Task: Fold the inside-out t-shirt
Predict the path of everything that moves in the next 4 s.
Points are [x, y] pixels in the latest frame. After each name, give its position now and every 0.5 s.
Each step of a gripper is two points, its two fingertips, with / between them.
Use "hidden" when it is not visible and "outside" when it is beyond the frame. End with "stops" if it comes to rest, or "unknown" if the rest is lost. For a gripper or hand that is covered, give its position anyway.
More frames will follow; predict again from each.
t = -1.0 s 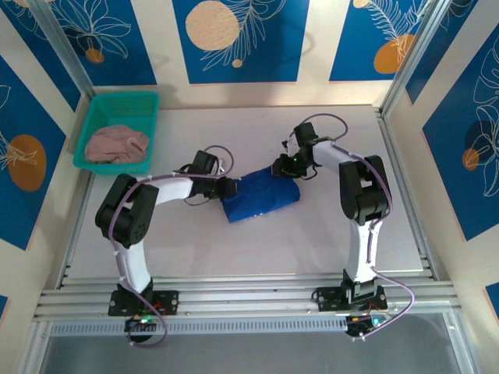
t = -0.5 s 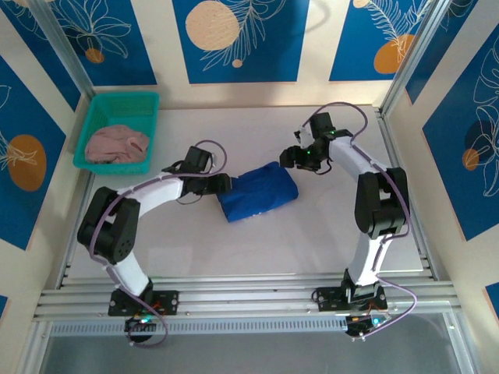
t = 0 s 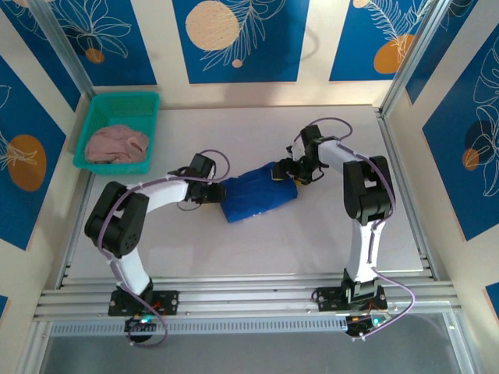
blue t-shirt: [258, 192] [257, 192] [297, 175] [333, 161] [351, 157] [354, 159] stops
robot's left gripper: [210, 197]/[221, 196] [210, 197]/[221, 196] [200, 181]/[216, 180] [195, 181]/[212, 180] [195, 181]/[212, 180] [190, 182]/[209, 180] [151, 180]/[180, 178] [146, 173]/[175, 172] [144, 182]/[171, 182]
robot's right gripper: [274, 178]/[289, 182] [269, 183]/[277, 184] [299, 173]/[301, 173] [359, 145]/[362, 145] [371, 147]/[386, 148] [341, 147]/[365, 149] [314, 181]/[341, 180] [321, 174]/[348, 175] [317, 175]/[343, 175]

